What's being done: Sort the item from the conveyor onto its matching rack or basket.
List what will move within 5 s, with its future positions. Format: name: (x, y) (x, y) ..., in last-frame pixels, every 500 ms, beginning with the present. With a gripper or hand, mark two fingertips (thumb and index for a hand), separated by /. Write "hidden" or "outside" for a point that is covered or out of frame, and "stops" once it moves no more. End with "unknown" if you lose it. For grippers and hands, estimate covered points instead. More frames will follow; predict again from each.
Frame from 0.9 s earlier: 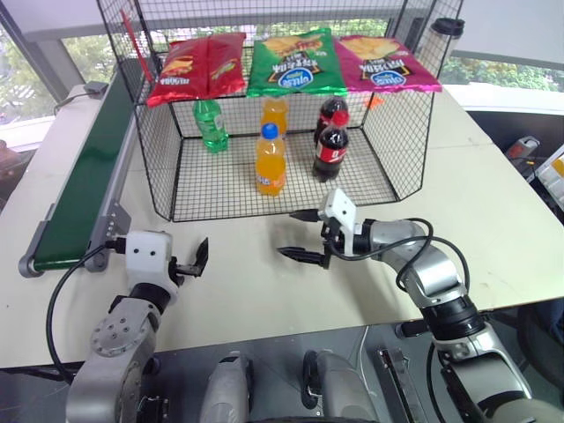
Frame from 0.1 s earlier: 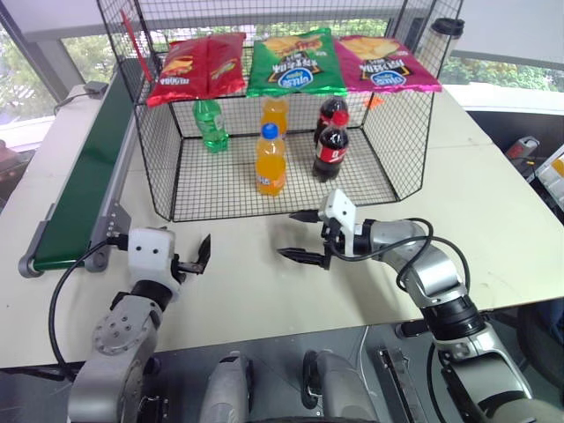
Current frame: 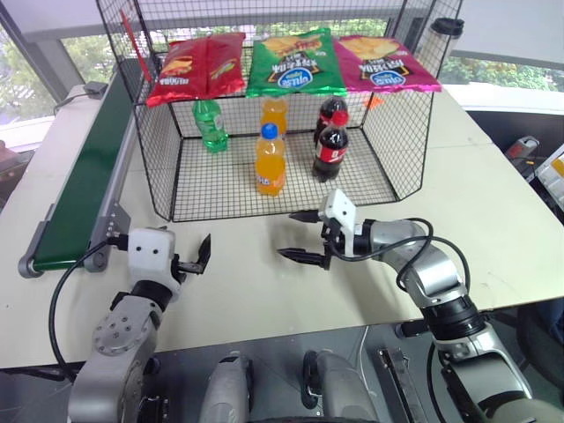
green soda bottle with yellow cap: hidden hidden (104, 52) (107, 66) (99, 87) (87, 112) (72, 148) (50, 187) (39, 217) (43, 183) (102, 169)
left gripper: (164, 226)/(210, 233) (163, 227)/(209, 233) (150, 227)/(199, 229) (104, 219)/(160, 215) (60, 210)/(115, 208) (44, 218)/(99, 213) (41, 220)/(98, 217) (38, 217)/(89, 212) (30, 217)/(75, 210) (28, 182)/(82, 174) (87, 173)/(140, 170)
right gripper: (288, 215)/(277, 250) (287, 214)/(276, 250) (283, 203)/(269, 240) (276, 208)/(266, 252) (273, 214)/(266, 258) (271, 216)/(266, 262) (271, 219)/(268, 267) (273, 220)/(269, 266) (275, 219)/(271, 265) (278, 211)/(271, 254) (282, 201)/(270, 241)
human hand: outside outside (106, 34)/(117, 52) (95, 48)/(115, 69) outside outside outside outside outside outside outside

